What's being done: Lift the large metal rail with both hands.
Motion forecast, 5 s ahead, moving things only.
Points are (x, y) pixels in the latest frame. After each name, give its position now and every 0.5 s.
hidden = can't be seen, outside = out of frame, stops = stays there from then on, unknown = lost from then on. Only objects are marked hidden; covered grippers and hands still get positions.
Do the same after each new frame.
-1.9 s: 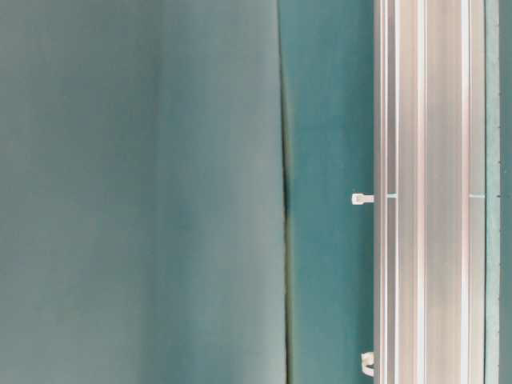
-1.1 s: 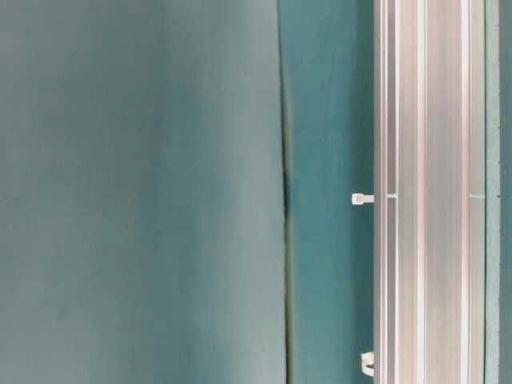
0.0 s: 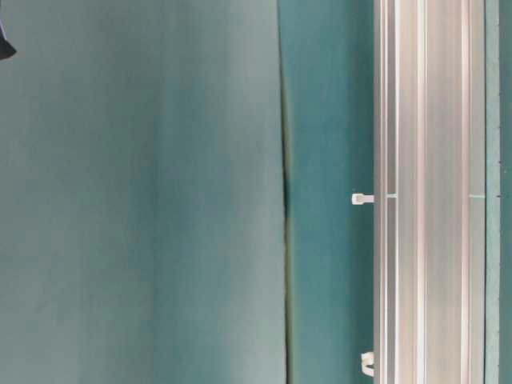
large aluminium rail: (430, 194) (430, 194) (430, 194) (430, 194) (430, 194) (430, 194) (430, 194) (432, 193) (390, 195) (270, 201) (139, 191)

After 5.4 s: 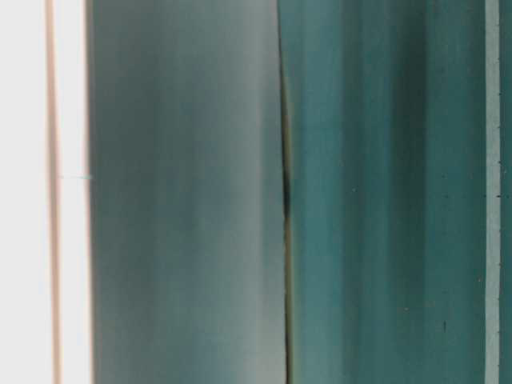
large aluminium rail: (36, 182) hidden hidden hidden hidden (31, 176) (188, 187) (313, 191) (374, 195) (405, 199) (421, 197)

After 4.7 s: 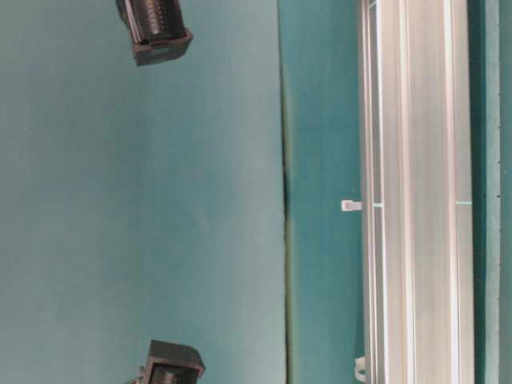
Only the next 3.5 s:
large aluminium rail: (417, 199) (423, 195) (427, 194) stops

